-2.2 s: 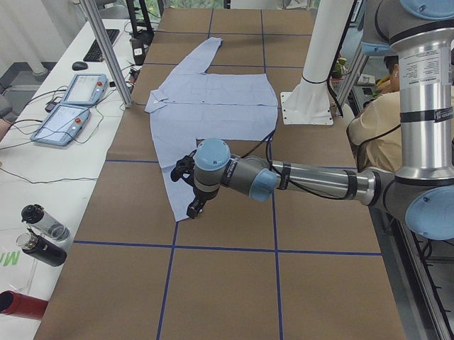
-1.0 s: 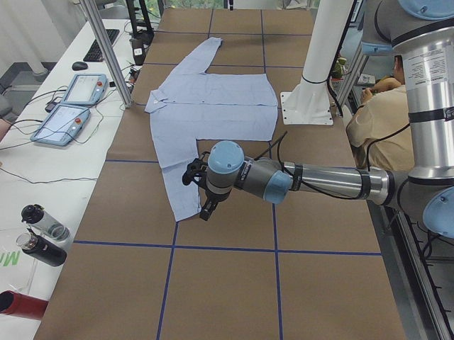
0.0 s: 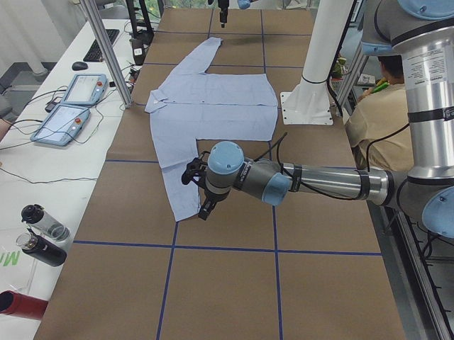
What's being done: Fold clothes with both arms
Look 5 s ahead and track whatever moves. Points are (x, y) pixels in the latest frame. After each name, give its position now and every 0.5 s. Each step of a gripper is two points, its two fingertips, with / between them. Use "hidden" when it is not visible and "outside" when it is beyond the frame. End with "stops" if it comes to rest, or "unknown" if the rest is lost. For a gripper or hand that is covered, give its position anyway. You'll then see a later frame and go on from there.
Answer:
robot's right gripper: (224, 28)/(226, 24) (221, 36)/(225, 31) (217, 39)/(222, 35) (217, 41)/(222, 37) (217, 43)/(222, 39) (218, 42)/(220, 41) (214, 39)/(214, 38) (202, 43)/(203, 42) (194, 56)/(194, 56) (188, 75)/(189, 75) (184, 87)/(185, 86)

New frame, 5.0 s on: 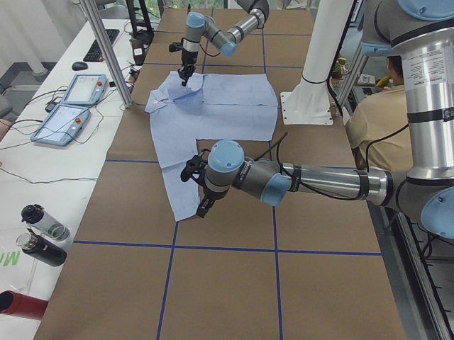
robot's left gripper: (203, 212)/(217, 192) (203, 212)/(216, 192) (202, 212)/(216, 192) (186, 199)/(197, 177) (173, 200)/(180, 179) (183, 212)/(187, 192) (193, 213)/(196, 194) (195, 216)/(196, 199) (194, 215)/(195, 203) (195, 209)/(195, 209) (188, 185)/(188, 185)
robot's right gripper: (184, 86)/(185, 86) (182, 91)/(183, 90) (181, 93)/(185, 91) (178, 92)/(189, 88) (185, 76)/(196, 73) (193, 68)/(203, 65) (195, 66)/(204, 63) stops

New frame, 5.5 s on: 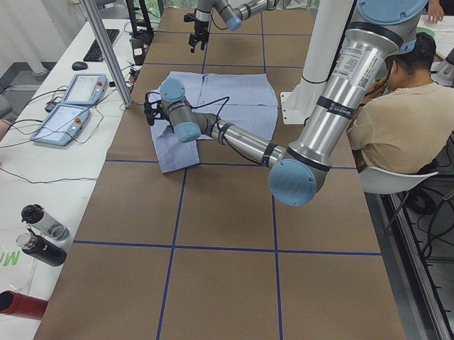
light blue shirt: (206, 113) (208, 110) (210, 108) stops
robot's left gripper: (174, 125)/(174, 125) (191, 89)/(191, 89) (198, 76)/(198, 75) (197, 67)/(197, 67) (203, 66)/(203, 66) (207, 64)/(206, 62) (210, 64)/(205, 49) (221, 72)/(217, 55) (225, 76)/(221, 59) (223, 77)/(219, 59) (223, 79)/(219, 62)
robot's right gripper: (193, 53)/(202, 51) (194, 43)/(202, 40) (195, 38)/(203, 36) (195, 38)/(203, 35) (195, 37)/(203, 35) (196, 38)/(204, 35) (198, 38)/(206, 35) (215, 45)/(222, 42) (240, 62)/(248, 59) (254, 70)/(261, 67) (258, 73)/(265, 70)

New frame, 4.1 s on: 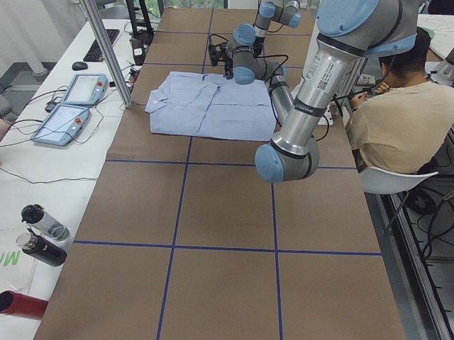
robot's left gripper: (224, 76)/(221, 58) (223, 78)/(219, 60) (223, 79)/(219, 62) (223, 80)/(220, 62) (223, 80)/(220, 62) (230, 84)/(227, 67) (258, 116)/(253, 101) (267, 136)/(261, 125) (271, 138)/(265, 129) (270, 142)/(265, 133) (269, 142)/(266, 137)
robot's right gripper: (245, 65)/(253, 62) (256, 71)/(263, 68) (259, 74)/(265, 71) (261, 77)/(267, 74) (262, 76)/(265, 76) (264, 74)/(264, 74) stops

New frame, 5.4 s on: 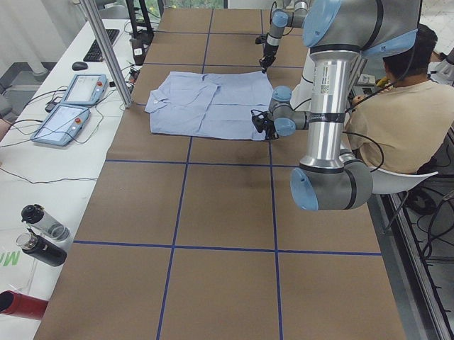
light blue shirt: (213, 106) (213, 105) (213, 104) (211, 104) (208, 104) (203, 104) (198, 105) (195, 105) (193, 106) stops
robot's left gripper: (267, 139)/(267, 138) (267, 132)/(267, 132) (270, 127)/(270, 127) (271, 120)/(270, 120) (254, 113)/(253, 113) (229, 112)/(229, 112) (219, 114)/(219, 114) (202, 116)/(202, 116) (188, 120)/(188, 119) (177, 122)/(177, 121) (165, 122)/(165, 122)
robot's right gripper: (264, 73)/(264, 73) (264, 73)/(264, 73) (268, 71)/(269, 71) (269, 65)/(269, 65) (260, 61)/(260, 61) (250, 60)/(250, 60) (240, 56)/(240, 56) (226, 55)/(227, 55) (214, 56)/(215, 56) (204, 56)/(204, 56) (195, 56)/(195, 56)

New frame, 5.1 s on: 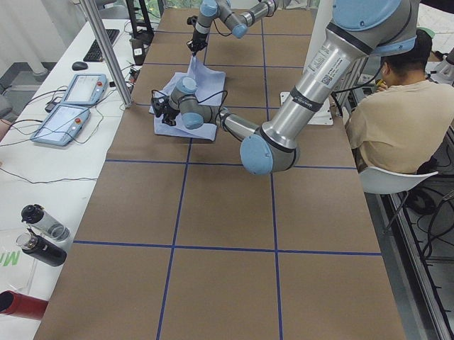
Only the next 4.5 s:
robot's left gripper: (164, 122)/(163, 122) (155, 119)/(155, 119) (152, 123)/(151, 122) (150, 126)/(150, 125) (149, 127)/(149, 126) (150, 127)/(150, 125) (153, 127)/(150, 116) stops
robot's right gripper: (194, 56)/(194, 56) (188, 57)/(188, 57) (184, 60)/(185, 60) (183, 63)/(183, 63) (181, 65)/(181, 65) (180, 68)/(183, 67) (185, 68)/(196, 66) (208, 71)/(218, 68) (211, 74)/(221, 72) (215, 77)/(218, 76)

